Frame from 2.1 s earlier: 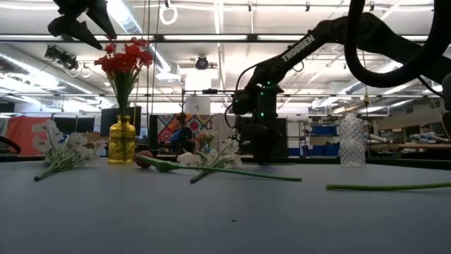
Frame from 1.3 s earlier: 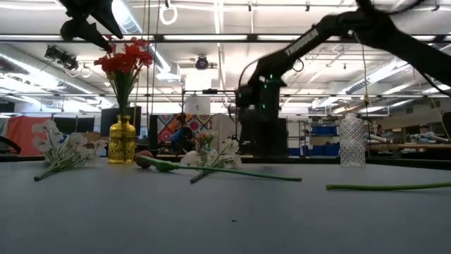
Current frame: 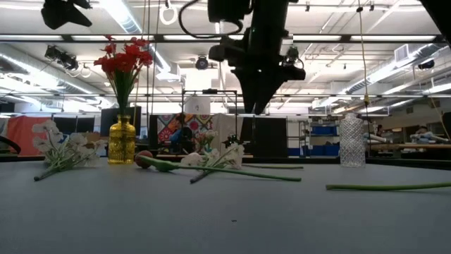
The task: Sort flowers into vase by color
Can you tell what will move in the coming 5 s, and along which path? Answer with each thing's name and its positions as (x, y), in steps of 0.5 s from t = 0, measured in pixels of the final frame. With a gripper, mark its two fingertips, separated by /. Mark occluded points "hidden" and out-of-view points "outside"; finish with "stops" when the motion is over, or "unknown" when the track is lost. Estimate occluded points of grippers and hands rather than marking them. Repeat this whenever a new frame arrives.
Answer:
bunch of small white flowers: (213, 163) (213, 163) (213, 163) (213, 163) (213, 163) (213, 163) (213, 163) (214, 163) (219, 164) (212, 166) (168, 171)
pinkish-red tulip: (208, 169) (208, 169) (208, 169) (208, 169) (208, 169) (208, 169) (208, 169) (208, 169) (209, 169) (201, 169) (165, 167)
robot's left gripper: (92, 27)/(90, 10) (96, 39)/(98, 22) (109, 35)/(113, 19) (110, 53)/(116, 36) (130, 44)/(132, 26) (161, 55)/(164, 40) (180, 59)/(184, 44) (181, 57)/(184, 44) (179, 63)/(182, 51) (175, 70)/(179, 57) (174, 72)/(178, 59)
robot's right gripper: (249, 113)/(258, 114) (222, 109)/(233, 113) (227, 117)/(237, 120) (232, 133)/(241, 136) (228, 136)/(236, 139) (228, 136)/(235, 139) (229, 136)/(236, 139) (233, 138)/(241, 141) (236, 158)/(244, 159) (255, 159)/(262, 160) (216, 135)/(221, 140)

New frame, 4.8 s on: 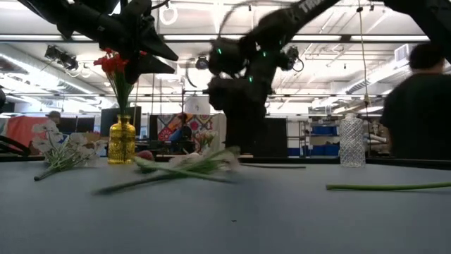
white tulip with green leaves: (241, 163) (241, 162) (244, 161) (247, 161) (246, 160) (238, 147) (205, 69) (191, 26) (188, 21) (185, 28) (183, 35)
bunch of small white flowers: (180, 170) (150, 173) (144, 174) stops
pinkish-red tulip: (175, 169) (150, 166) (144, 165) stops
robot's left gripper: (175, 71)/(178, 59) (171, 77)/(178, 64) (170, 78)/(178, 65) (170, 78)/(178, 65) (170, 78)/(178, 65) (172, 75)/(178, 61) (181, 57)/(183, 41) (186, 12)/outside outside outside (184, 1)/(184, 1)
robot's right gripper: (227, 149)/(233, 155) (222, 144)/(230, 148) (240, 165)/(247, 166) (244, 161)/(251, 161) (253, 172)/(257, 173) (242, 151)/(242, 151) (213, 65)/(213, 66) (195, 27)/(195, 27) (188, 25)/(188, 25) (186, 30)/(186, 30) (187, 30)/(188, 32)

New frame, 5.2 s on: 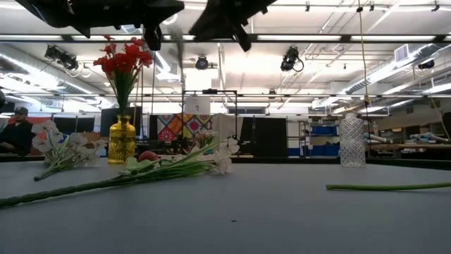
white tulip with green leaves: (179, 48) (197, 153) (198, 156) (199, 159) (199, 159) (197, 157) (199, 87) (207, 26) (229, 17) (231, 25) (232, 26)
robot's left gripper: (184, 5)/(184, 5) (154, 32)/(154, 32) (140, 72)/(141, 71) (124, 91)/(128, 85) (116, 98)/(121, 91) (116, 96)/(119, 88) (130, 81)/(132, 71) (170, 29)/(171, 19) (189, 35)/(191, 25) (211, 33)/(213, 18) (232, 33)/(236, 18)
robot's right gripper: (191, 34)/(195, 40) (212, 54)/(219, 61) (196, 113)/(205, 120) (183, 155)/(194, 159) (180, 162)/(189, 166) (182, 158)/(182, 159) (206, 91)/(206, 91) (221, 35)/(221, 35) (244, 29)/(244, 29) (238, 38)/(238, 38) (236, 50)/(236, 50)

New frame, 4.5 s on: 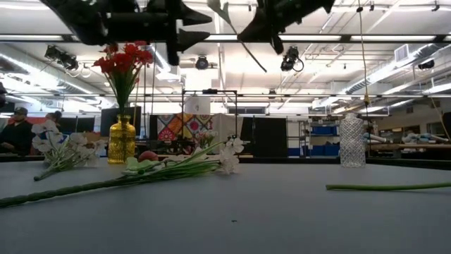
white tulip with green leaves: (231, 25) (232, 26) (231, 25) (228, 23) (222, 25) (191, 36) (161, 47) (148, 53) (145, 59) (142, 73) (139, 89)
robot's left gripper: (211, 33)/(213, 18) (232, 33)/(236, 18) (223, 29)/(227, 16) (224, 17)/(226, 7) (227, 11)/(227, 11) (192, 33)/(192, 33) (156, 40)/(156, 40) (149, 50)/(149, 50) (146, 54)/(146, 54) (139, 67)/(139, 67) (134, 78)/(137, 77)
robot's right gripper: (238, 38)/(238, 38) (236, 50)/(236, 50) (231, 32)/(231, 32) (229, 32)/(229, 32) (230, 33)/(230, 34) (237, 48)/(243, 56) (235, 45)/(241, 53) (235, 46)/(242, 54) (237, 51)/(244, 58) stops

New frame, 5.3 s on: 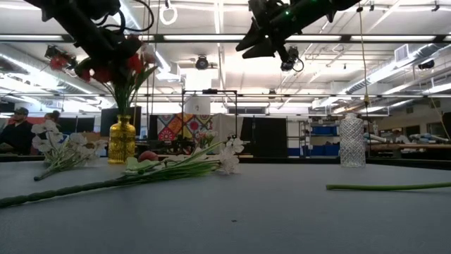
flower with long green stem: (398, 187) (398, 187) (398, 187) (398, 187) (398, 187) (398, 187) (398, 187) (398, 187) (398, 185) (378, 157) (286, 63)
robot's left gripper: (128, 87)/(134, 84) (118, 95)/(130, 90) (97, 101)/(108, 98) (99, 100)/(111, 96) (75, 106)/(88, 102) (98, 88)/(105, 77) (115, 22)/(107, 4) (130, 5)/outside (143, 33)/(132, 15) (150, 40)/(142, 24) (164, 26)/(155, 15)
robot's right gripper: (237, 50)/(243, 58) (239, 57)/(246, 65) (230, 65)/(238, 76) (222, 53)/(229, 66) (262, 96)/(271, 105) (327, 115)/(335, 121) (386, 96)/(407, 104) outside outside outside (331, 12)/(336, 19)

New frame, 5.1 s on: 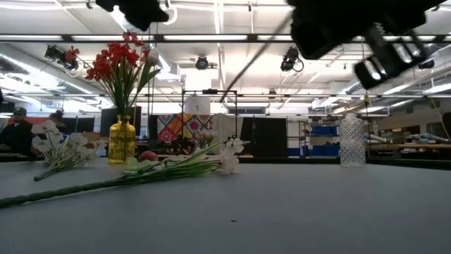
flower with long green stem: (267, 44) (234, 35) (246, 49) (238, 47) (231, 44) (230, 40) (229, 42) (222, 46) (205, 48) (188, 45) (187, 41)
robot's left gripper: (169, 18)/(158, 7) (203, 12)/(195, 7) (216, 18)/(210, 18) (218, 34)/(213, 36) (221, 35)/(215, 35) (224, 32)/(219, 34) (233, 41)/(230, 43) (232, 47)/(231, 47) (203, 52)/(203, 52) (184, 52)/(184, 52) (188, 30)/(188, 30)
robot's right gripper: (288, 0)/(292, 6) (229, 1)/(231, 5) (237, 34)/(240, 38) (231, 18)/(234, 21) (224, 19)/(226, 22) outside/(231, 1) (225, 2)/(227, 4) (220, 13)/(221, 17) (219, 24)/(224, 44) outside outside/(240, 12)

